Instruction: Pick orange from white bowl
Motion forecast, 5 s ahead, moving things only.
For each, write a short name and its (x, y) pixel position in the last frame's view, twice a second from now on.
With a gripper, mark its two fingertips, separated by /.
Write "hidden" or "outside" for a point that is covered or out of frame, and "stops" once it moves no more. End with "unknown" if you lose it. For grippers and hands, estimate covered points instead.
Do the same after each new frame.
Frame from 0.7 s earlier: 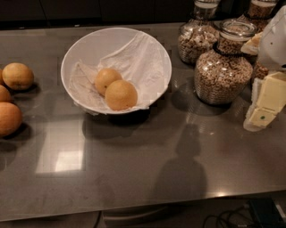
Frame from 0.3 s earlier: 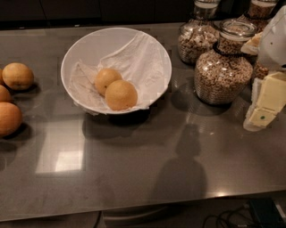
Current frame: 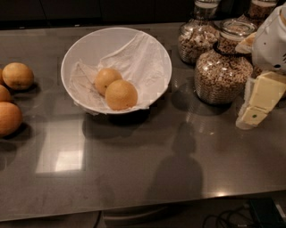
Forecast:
robot gripper with yellow fingers: (243, 125)/(238, 49) (206, 118)/(204, 45) (192, 115)/(192, 43) (184, 111)/(189, 42) (166, 102)/(179, 40) (154, 104)/(167, 40) (141, 105)/(155, 41) (134, 105)/(147, 44) (126, 104)/(140, 47) (121, 103)/(133, 50) (118, 98)/(127, 55)

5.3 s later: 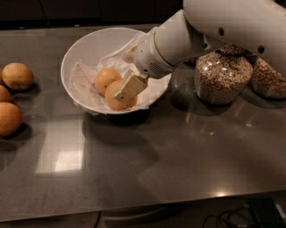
large orange: (121, 95) (121, 95) (121, 95) (121, 95) (123, 94) (123, 94) (124, 94) (124, 94) (124, 94) (124, 93) (125, 89)
robot gripper with yellow fingers: (116, 98)/(125, 57) (115, 100)/(123, 63) (115, 102)/(124, 67) (116, 104)/(125, 71) (117, 106)/(126, 75) (118, 107)/(127, 77) (118, 107)/(127, 77) (118, 107)/(127, 78) (118, 107)/(127, 78) (118, 106)/(128, 77) (118, 103)/(129, 73)

